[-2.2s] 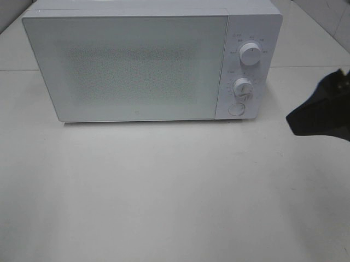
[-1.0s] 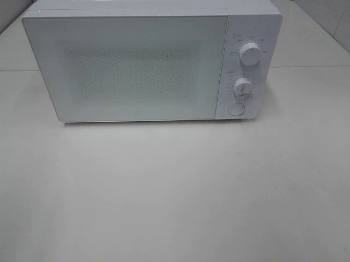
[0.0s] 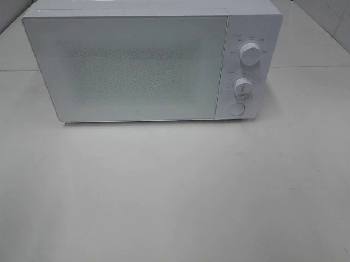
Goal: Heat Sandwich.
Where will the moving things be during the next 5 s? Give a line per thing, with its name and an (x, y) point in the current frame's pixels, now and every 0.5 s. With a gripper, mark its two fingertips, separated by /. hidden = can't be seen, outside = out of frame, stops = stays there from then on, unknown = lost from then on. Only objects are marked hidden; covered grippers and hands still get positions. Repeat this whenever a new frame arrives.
black robot gripper: outside outside outside outside (316, 54)/(323, 52) (296, 71)/(303, 71) (271, 94)/(278, 94) (245, 110)/(251, 110) (238, 114)/(243, 114) (240, 110)/(245, 111) (247, 112)/(250, 115)

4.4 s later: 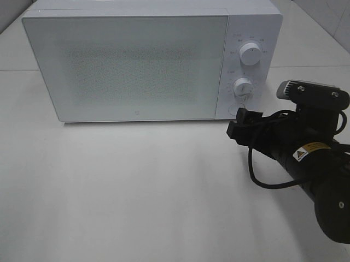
black robot gripper: (239, 110)/(244, 110) (245, 112)/(249, 114) (252, 113)/(253, 118) (256, 116)/(256, 122) (254, 120)/(254, 125) (246, 123)/(246, 129) (236, 113)/(236, 118) (236, 110)/(236, 115) (236, 108)/(236, 112) stops

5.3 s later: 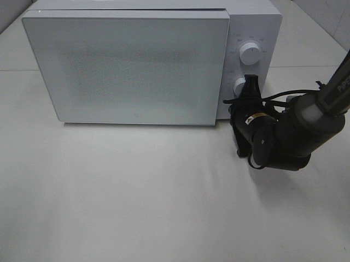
white microwave door: (131, 71) (109, 95) (86, 120) (75, 131) stops
black robot gripper: (235, 106)/(235, 110) (235, 106)/(235, 110) (235, 106)/(235, 110) (235, 106)/(235, 110) (235, 105)/(235, 110) (235, 106)/(235, 111) (235, 124)/(238, 127) (236, 141)/(240, 144) (241, 155)/(246, 159) (246, 160)/(254, 165) (251, 161)/(249, 150)

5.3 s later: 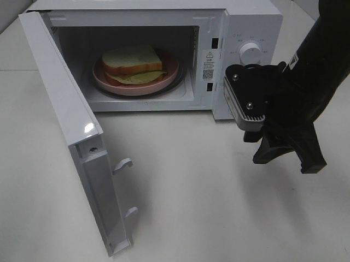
black robot gripper: (254, 161)/(246, 139) (255, 170)/(252, 115) (252, 165)/(245, 108) (224, 135)/(220, 87) (185, 116)/(183, 74) (164, 117)/(163, 74) (150, 108)/(150, 71) (147, 107)/(147, 73) (144, 106)/(144, 76) (141, 105)/(141, 78) (142, 98)/(142, 85)

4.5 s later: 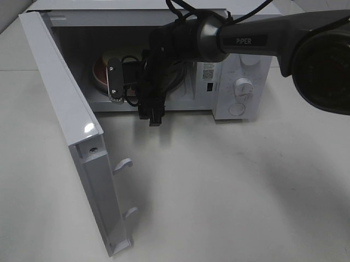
pink plate: (136, 74) (137, 73) (138, 73) (140, 76) (139, 81) (138, 86) (137, 90) (149, 94) (165, 98) (186, 103) (215, 117)
sandwich: (133, 65) (134, 65) (136, 65) (136, 69) (136, 74) (134, 79) (132, 84) (143, 86) (161, 89) (184, 93) (214, 106)
black robot gripper: (141, 105)/(141, 78) (142, 98)/(142, 85) (144, 95)/(143, 88) (150, 97)/(148, 90) (155, 102)/(153, 95) (159, 107)/(156, 100) (163, 112)/(160, 105) (176, 119)/(174, 111) (194, 128)/(191, 120) (217, 143)/(213, 134) (252, 168)/(245, 155)

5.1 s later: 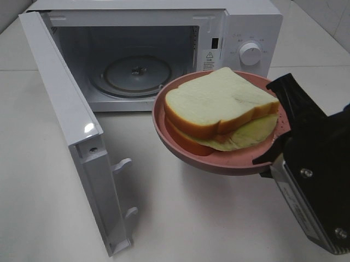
pink plate: (223, 123) (269, 127) (319, 123) (349, 119) (349, 117) hidden hidden hidden (349, 172) stops
sandwich: (221, 110) (264, 114) (318, 110) (349, 107) hidden hidden hidden hidden hidden hidden hidden
black robot gripper: (260, 174)/(253, 162) (301, 185)/(294, 170) outside outside outside (349, 156)/(349, 147) (349, 159)/(349, 150) (349, 161)/(349, 152) (346, 168)/(344, 160) (345, 172)/(342, 160) (340, 176)/(338, 152)

